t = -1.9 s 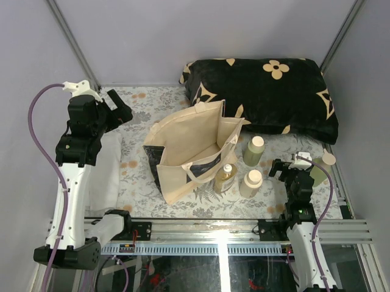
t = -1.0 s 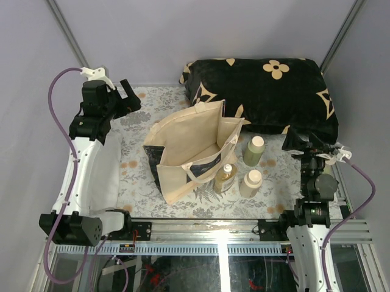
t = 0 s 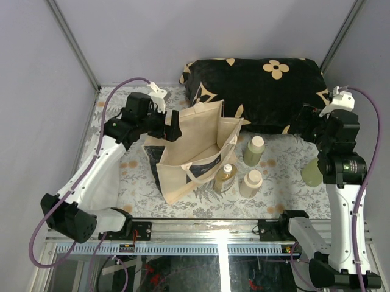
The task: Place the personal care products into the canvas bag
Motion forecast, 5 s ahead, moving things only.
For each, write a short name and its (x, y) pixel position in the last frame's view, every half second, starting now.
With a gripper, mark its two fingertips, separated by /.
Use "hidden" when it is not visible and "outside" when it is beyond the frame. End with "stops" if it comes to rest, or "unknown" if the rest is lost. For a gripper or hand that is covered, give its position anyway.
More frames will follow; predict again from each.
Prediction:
canvas tote bag: (190, 151) (188, 150) (180, 151) (175, 153) (175, 153) (175, 153) (175, 152) stops
green bottle with cream cap: (253, 151) (253, 151) (253, 151) (253, 151) (253, 151) (255, 150) (256, 126) (240, 99) (221, 102) (207, 120) (194, 137)
robot's left gripper: (161, 127)/(181, 133) (165, 123)/(166, 123) (156, 128)/(157, 128) (148, 131)/(148, 131) (147, 131)/(147, 131) (147, 131)/(148, 131) (150, 131)/(151, 131) (154, 130)/(155, 130) (156, 130)/(157, 130) (159, 129)/(160, 129) (157, 124)/(157, 124)
robot's right gripper: (292, 119)/(318, 125) (299, 133)/(306, 135) (275, 135)/(292, 139) (248, 141)/(267, 141) (246, 143)/(262, 142) (251, 142)/(262, 141) (253, 126)/(265, 124) (243, 77)/(255, 74) (206, 68)/(216, 61) (177, 90)/(185, 81) (184, 123)/(192, 116)

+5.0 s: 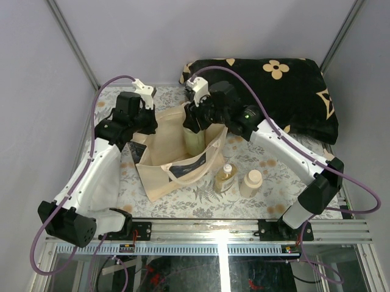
green bottle with cream cap: (194, 137) (196, 143) (198, 148) stops
robot's right gripper: (184, 124)/(192, 116) (190, 137)/(198, 129) (192, 140)/(200, 133) (194, 138)/(205, 129) (208, 109)/(227, 100) (270, 123)/(293, 124) (302, 138)/(326, 145) (318, 148)/(342, 158) (312, 157)/(335, 166) (318, 160)/(331, 165) (316, 162)/(336, 170)

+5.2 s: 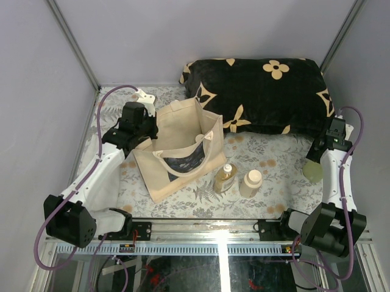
robot's right gripper: (317, 161)/(337, 169) (322, 154)/(341, 164) (317, 160)/(334, 170) (318, 158)/(336, 170) (317, 157)/(334, 168) (320, 154)/(331, 160) (320, 154)/(331, 161) (319, 155)/(329, 161) (326, 142)/(326, 142) (316, 144)/(329, 150) (315, 147)/(333, 155)

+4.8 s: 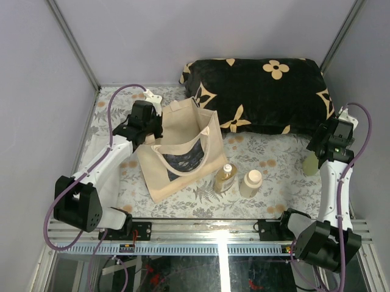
green pump bottle: (316, 160) (316, 160) (316, 159) (310, 158) (286, 139) (256, 103) (229, 93) (214, 84) (188, 110) (186, 126) (189, 135)
robot's right gripper: (315, 146)/(332, 154) (316, 144)/(333, 152) (320, 144)/(332, 149) (313, 144)/(326, 149) (286, 126)/(299, 127) (255, 84)/(268, 82) (221, 70)/(233, 64) (203, 61)/(214, 52) (175, 91)/(183, 81) (182, 122)/(190, 114) (186, 127)/(194, 119)

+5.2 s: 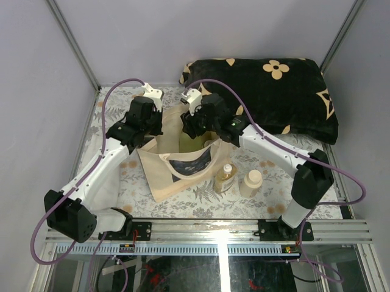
robot's right gripper: (184, 129)/(192, 122) (183, 137)/(193, 128) (186, 116)/(204, 103) (240, 111)/(267, 110) (251, 160)/(275, 164) (243, 171)/(266, 175) (242, 175)/(264, 179) (244, 177)/(262, 180) (244, 176)/(262, 178) (245, 156)/(264, 156) (246, 100)/(269, 96)

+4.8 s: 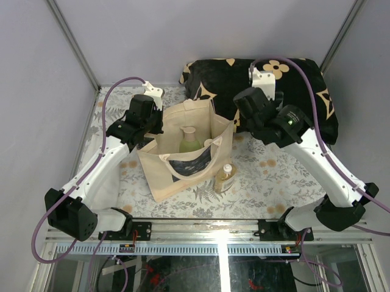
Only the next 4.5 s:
beige bottle: hidden hidden (221, 96) hidden hidden hidden hidden hidden (169, 165) (169, 165)
robot's right gripper: (250, 115)/(271, 114) (229, 84)/(250, 77) (207, 81)/(227, 70) (185, 103)/(201, 89) (179, 142)/(192, 131) (168, 148)/(181, 137) (169, 154)/(181, 144) (168, 156)/(181, 146) (178, 131)/(198, 119) (227, 122)/(253, 121)

